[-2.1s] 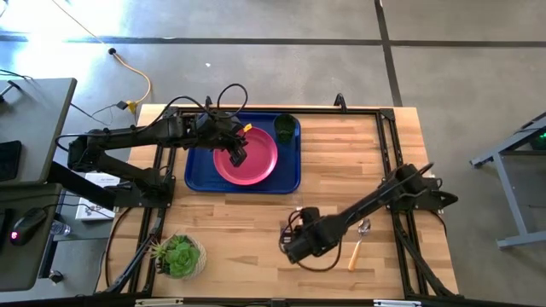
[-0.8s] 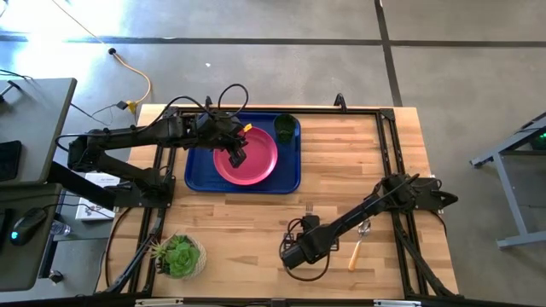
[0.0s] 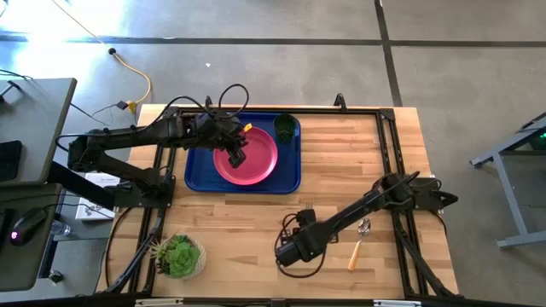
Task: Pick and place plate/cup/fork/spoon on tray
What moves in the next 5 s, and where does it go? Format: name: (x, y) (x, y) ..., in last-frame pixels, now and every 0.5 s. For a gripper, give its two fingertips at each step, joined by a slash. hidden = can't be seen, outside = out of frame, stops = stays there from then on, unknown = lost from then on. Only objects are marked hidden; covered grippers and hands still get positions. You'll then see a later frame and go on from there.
robot's left gripper: (245, 139)/(247, 142) (245, 138)/(246, 141) (236, 130)/(238, 133) (232, 124)/(234, 127) (231, 122)/(233, 125) (230, 120)/(232, 123) (225, 119)/(228, 122) (217, 110)/(220, 113) (212, 106)/(215, 108) stops
robot's right gripper: (303, 233)/(311, 233) (298, 206)/(305, 204) (295, 176)/(303, 172) (306, 136)/(312, 130) (341, 132)/(348, 128) (334, 139)/(341, 136) (324, 139)/(334, 136) (305, 149)/(314, 147) (296, 157)/(305, 155) stops

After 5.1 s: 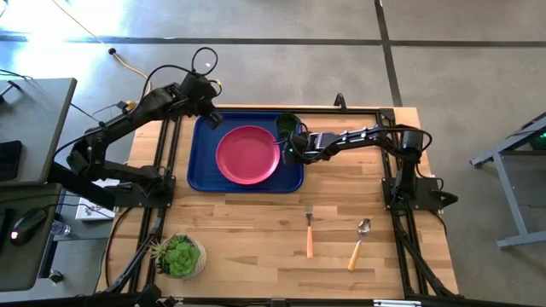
blue tray: (246, 152) (252, 153) (256, 152) (265, 151) (273, 151) (279, 150) stops
pink plate: (247, 154) (253, 156) (258, 155) (267, 155) (275, 154) (280, 154) stops
dark green cup: (288, 127) (293, 128) (298, 127) (307, 127) (314, 126) (319, 126) stops
robot's left gripper: (209, 103)/(212, 106) (209, 103)/(212, 106) (209, 103)/(212, 106) (209, 103)/(212, 106) (209, 103)/(212, 106) (209, 103)/(212, 106) (209, 103)/(212, 106) (210, 103)/(212, 105) (210, 102)/(212, 105) (207, 100)/(210, 104) (215, 113)/(220, 117)
robot's right gripper: (298, 158)/(302, 158) (305, 160)/(309, 160) (310, 160)/(313, 160) (319, 160)/(322, 160) (326, 159)/(329, 159) (332, 156)/(336, 156) (332, 156)/(336, 156) (327, 155)/(335, 154) (333, 152)/(341, 151) (328, 143)/(335, 138) (312, 147)/(320, 142)

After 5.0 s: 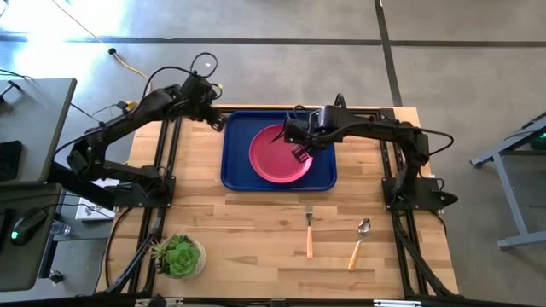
fork with orange handle: (310, 232) (310, 232) (310, 232) (310, 232) (310, 232) (309, 232) (308, 231) (304, 232) (289, 220) (278, 215) (276, 219)
robot's left gripper: (215, 113)/(220, 117) (219, 123)/(223, 128) (220, 125)/(224, 130) (220, 125)/(224, 130) (220, 125)/(224, 130) (220, 125)/(224, 130) (220, 125)/(224, 130) (219, 125)/(224, 130) (215, 129)/(218, 134) (207, 129)/(211, 135) (208, 129)/(211, 135)
robot's right gripper: (312, 147)/(320, 142) (306, 179)/(316, 176) (305, 206)/(316, 206) (303, 223)/(314, 222) (305, 232)/(315, 230) (306, 237)/(316, 235) (307, 238)/(310, 237) (306, 236)/(307, 236) (287, 228)/(288, 228) (264, 207)/(265, 207) (258, 223)/(259, 223)

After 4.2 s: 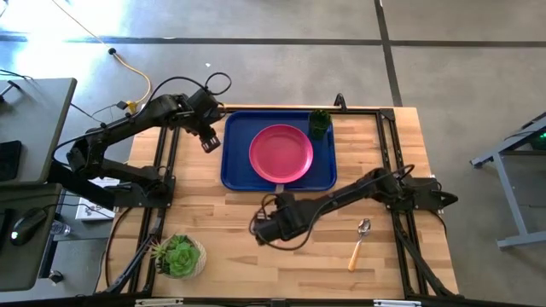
fork with orange handle: (280, 212) (277, 216) (275, 220) (273, 224) (272, 228) (274, 228) (274, 229) stops
robot's left gripper: (210, 129)/(213, 135) (207, 129)/(211, 135) (208, 129)/(211, 135) (208, 129)/(211, 135) (208, 129)/(211, 135) (208, 128)/(211, 134) (208, 129)/(211, 135) (208, 128)/(211, 134) (208, 128)/(211, 134) (204, 125)/(210, 132) (208, 140)/(218, 143)
robot's right gripper: (278, 220)/(279, 220) (256, 207)/(257, 207) (261, 231)/(262, 231) (270, 230)/(272, 230) (272, 235)/(273, 235) (271, 235)/(274, 236) (269, 235)/(276, 236) (268, 235)/(277, 235) (272, 224)/(280, 224) (277, 192)/(286, 190) (296, 157)/(304, 151)

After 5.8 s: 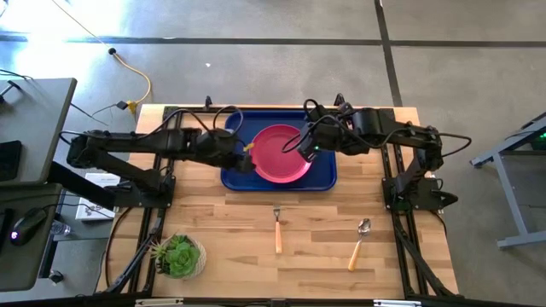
robot's left gripper: (248, 164)/(255, 166) (263, 162)/(269, 163) (268, 152)/(272, 153) (284, 143)/(289, 146) (280, 178)/(288, 180) (276, 200)/(286, 202) (270, 213)/(279, 215) (271, 220)/(279, 221) (272, 222)/(278, 224) (265, 221)/(270, 222) (267, 222)/(268, 223)
robot's right gripper: (310, 130)/(317, 124) (317, 119)/(325, 111) (337, 103)/(346, 96) (341, 103)/(349, 96) (340, 107)/(348, 99) stops

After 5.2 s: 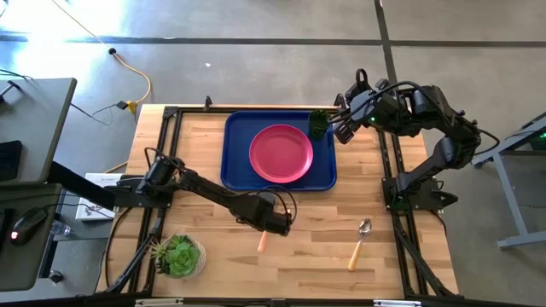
fork with orange handle: (269, 225) (258, 193) (243, 158) (239, 153) (236, 151) stops
robot's left gripper: (268, 222)/(270, 223) (258, 191)/(260, 192) (241, 156)/(243, 156) (237, 155)/(239, 155) (237, 147)/(238, 147) (233, 151)/(234, 151) stops

